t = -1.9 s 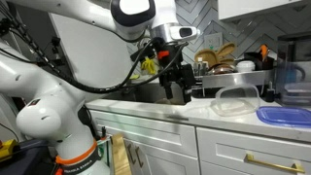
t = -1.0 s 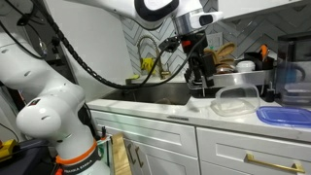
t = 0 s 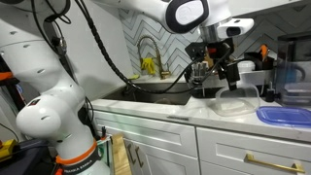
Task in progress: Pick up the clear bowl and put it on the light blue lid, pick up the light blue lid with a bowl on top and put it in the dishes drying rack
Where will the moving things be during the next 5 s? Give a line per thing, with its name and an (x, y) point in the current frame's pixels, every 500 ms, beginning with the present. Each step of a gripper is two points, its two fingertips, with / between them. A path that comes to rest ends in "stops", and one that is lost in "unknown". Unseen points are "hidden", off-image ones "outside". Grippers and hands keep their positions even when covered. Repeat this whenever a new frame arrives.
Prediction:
clear plastic bowl: (237, 100) (237, 100) (238, 100) (239, 96) (255, 88) (268, 86) (276, 88) (286, 93) (290, 100) (289, 102) (289, 104)
gripper: (233, 90)/(223, 80) (235, 94)/(225, 82) (233, 95)/(229, 89) (229, 89)/(228, 89) (241, 79)/(240, 78) (257, 78)/(257, 77) (262, 80)/(262, 79) (272, 81)/(272, 80) (278, 88)/(277, 86) (281, 92)/(281, 91) (287, 97)/(284, 81)

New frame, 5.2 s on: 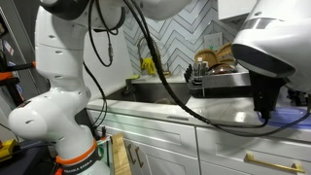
gripper: (290, 97)/(285, 76) (298, 91)/(290, 65) (299, 86)/(291, 59) outside/(305, 63) outside (308, 136)/(306, 104) (293, 138)/(294, 111) (294, 147)/(291, 119) (294, 147)/(289, 120) (294, 139)/(291, 122) (296, 135)/(295, 127)

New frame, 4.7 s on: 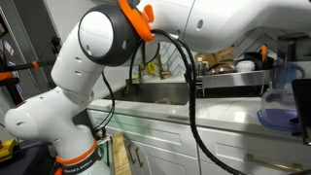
clear plastic bowl: (290, 106) (291, 106) (290, 102) (287, 98) (285, 91) (281, 84) (276, 78) (275, 78) (258, 64) (239, 49) (228, 41)
light blue lid: (288, 120) (289, 120) (288, 116) (287, 112) (289, 107) (290, 101) (289, 95) (288, 95) (273, 78) (256, 60) (242, 51)
gripper: (295, 137)/(293, 124) (296, 134)/(295, 127) (296, 127)/(295, 124) (293, 120)/(292, 117) (296, 110)/(295, 107) (297, 100)/(295, 97) (296, 90)/(293, 88) (295, 90)/(293, 88) (294, 81)/(291, 79) (264, 52)/(261, 51) (230, 38)/(228, 38)

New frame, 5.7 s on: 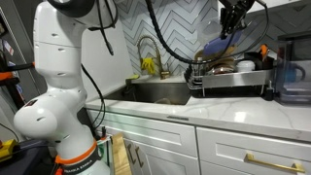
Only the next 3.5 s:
clear plastic bowl: (216, 32) (222, 38) (221, 46) (221, 50) (220, 55) (219, 57) stops
light blue lid: (223, 44) (226, 50) (226, 57) (227, 59) (227, 62) stops
gripper: (223, 40)/(222, 39) (227, 48)/(226, 46) (229, 54)/(228, 52) (227, 60)/(226, 59) (224, 64)/(224, 63) (226, 62)/(222, 55) (230, 55)/(221, 44) (231, 45)/(218, 36)

